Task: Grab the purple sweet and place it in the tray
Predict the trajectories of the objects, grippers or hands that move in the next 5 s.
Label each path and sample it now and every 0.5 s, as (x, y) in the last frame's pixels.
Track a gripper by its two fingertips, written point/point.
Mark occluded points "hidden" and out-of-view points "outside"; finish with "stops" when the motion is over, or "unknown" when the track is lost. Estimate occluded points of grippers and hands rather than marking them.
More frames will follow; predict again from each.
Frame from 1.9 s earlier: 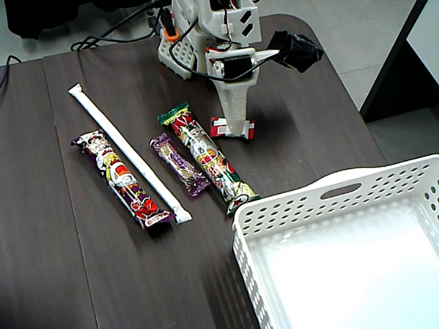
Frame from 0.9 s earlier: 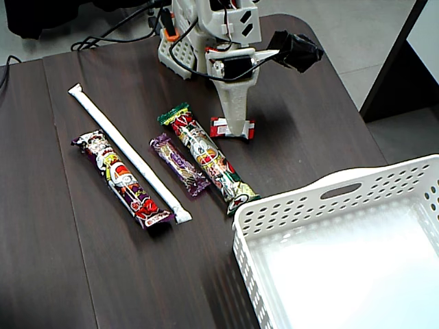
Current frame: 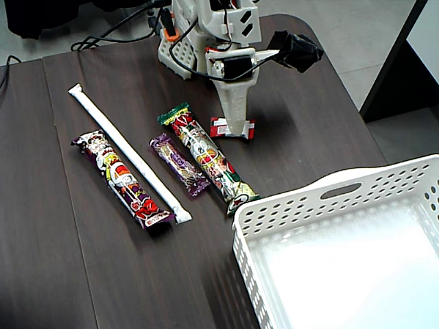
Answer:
white robot gripper: (237, 135)/(235, 131) (237, 135)/(235, 131) (227, 130)/(227, 127) (215, 125)/(216, 121) (169, 111)/(172, 108) (139, 138)/(144, 133) (135, 149)/(141, 145) (122, 164)/(138, 150) (110, 180)/(135, 156) (102, 186)/(128, 163) (98, 188)/(124, 165)

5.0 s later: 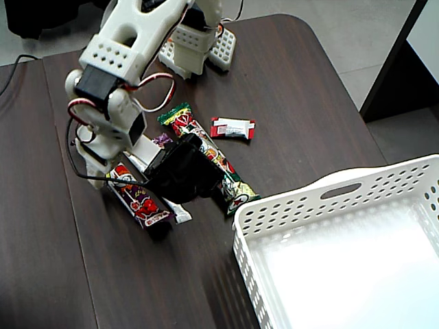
large purple cartoon snack stick: (123, 180) (123, 180) (123, 179) (124, 178) (125, 177) (118, 174) (128, 164) (190, 163) (266, 177) (324, 195) (350, 213)
white robot gripper: (98, 188)/(124, 165) (104, 195)/(130, 171) (105, 196)/(128, 174) (112, 190)/(128, 174) (113, 189)/(130, 173) (103, 185)/(121, 169) (115, 178)/(130, 161) (181, 182)/(189, 163) (262, 196)/(261, 175) (327, 214)/(319, 194) (356, 232)/(343, 211)

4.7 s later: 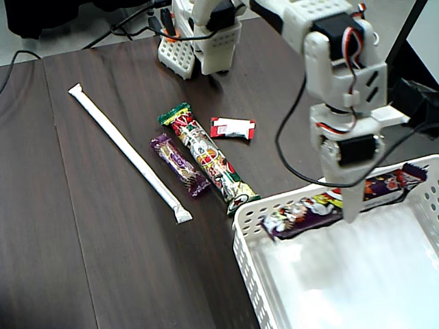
large purple cartoon snack stick: (344, 203) (353, 221) (351, 238) (340, 254) (336, 261) stops
white robot gripper: (350, 222)/(339, 202) (359, 239)/(346, 218) (367, 248)/(347, 219) (375, 250)/(345, 211) (359, 226)/(333, 190) (324, 169)/(311, 148) (293, 118)/(289, 113) (278, 116)/(275, 111) (263, 114)/(260, 110) (252, 115)/(250, 112) (247, 122)/(245, 119)

